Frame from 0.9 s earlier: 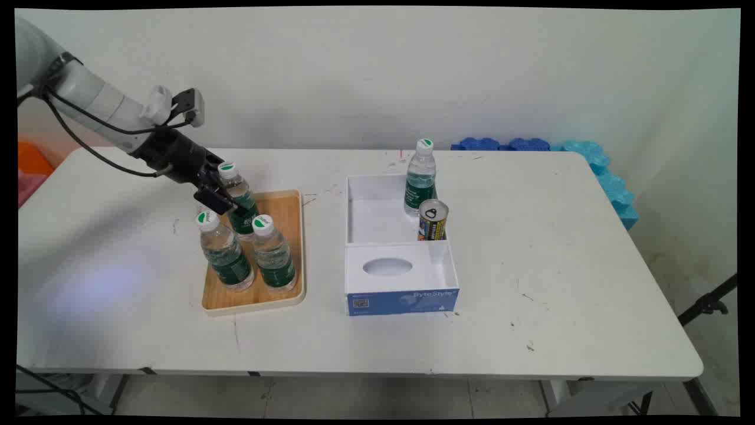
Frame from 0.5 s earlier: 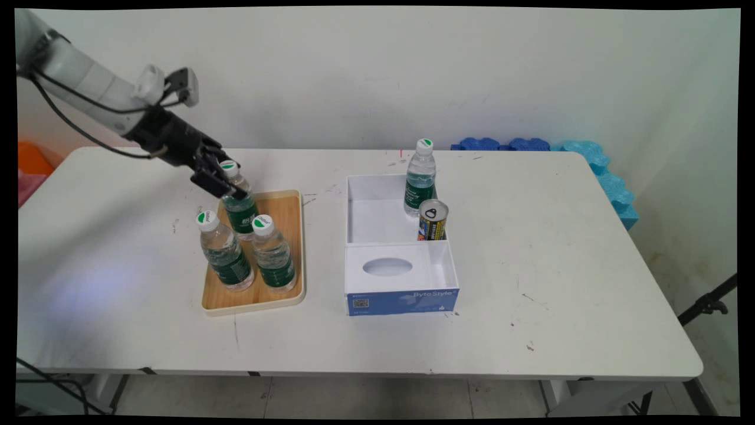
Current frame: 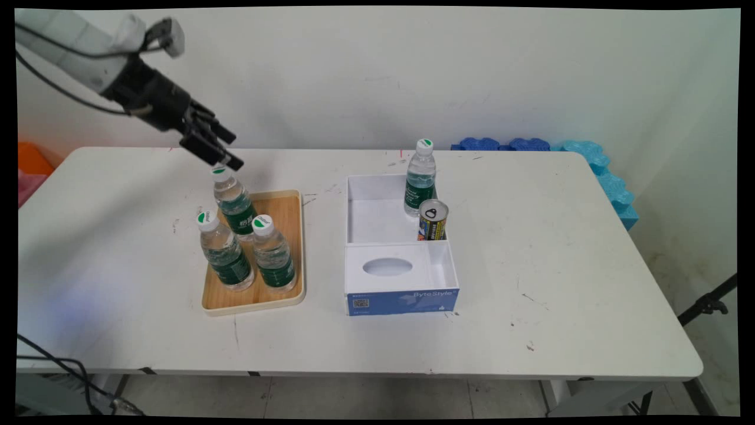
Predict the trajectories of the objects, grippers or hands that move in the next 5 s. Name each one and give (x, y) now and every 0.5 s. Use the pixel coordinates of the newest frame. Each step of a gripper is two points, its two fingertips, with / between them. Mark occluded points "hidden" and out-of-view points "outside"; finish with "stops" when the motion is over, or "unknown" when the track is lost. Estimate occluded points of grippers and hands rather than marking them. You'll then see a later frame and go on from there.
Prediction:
water bottle with green label: (420, 181) (420, 181) (420, 181) (420, 181) (420, 181) (420, 181) (424, 174) (412, 137) (365, 109) (326, 119) (300, 144)
black robot gripper: (241, 165)/(232, 139) (277, 127)/(268, 101) (340, 132)/(329, 104) (376, 147)/(365, 120) (401, 163)/(391, 140) (426, 180)/(417, 159) (433, 174)/(426, 156) (422, 137)/(416, 120) (374, 111)/(370, 93) (332, 122)/(328, 103) (304, 147)/(302, 127)

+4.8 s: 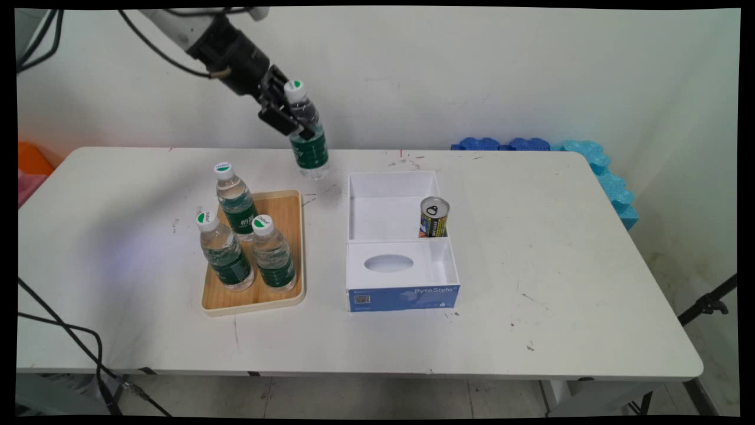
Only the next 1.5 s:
water bottle with green label: (306, 132) (293, 161) (281, 189) (279, 203)
black robot gripper: (310, 136)/(307, 116) (296, 165)/(294, 144) (282, 194)/(282, 172) (280, 208)/(281, 186)

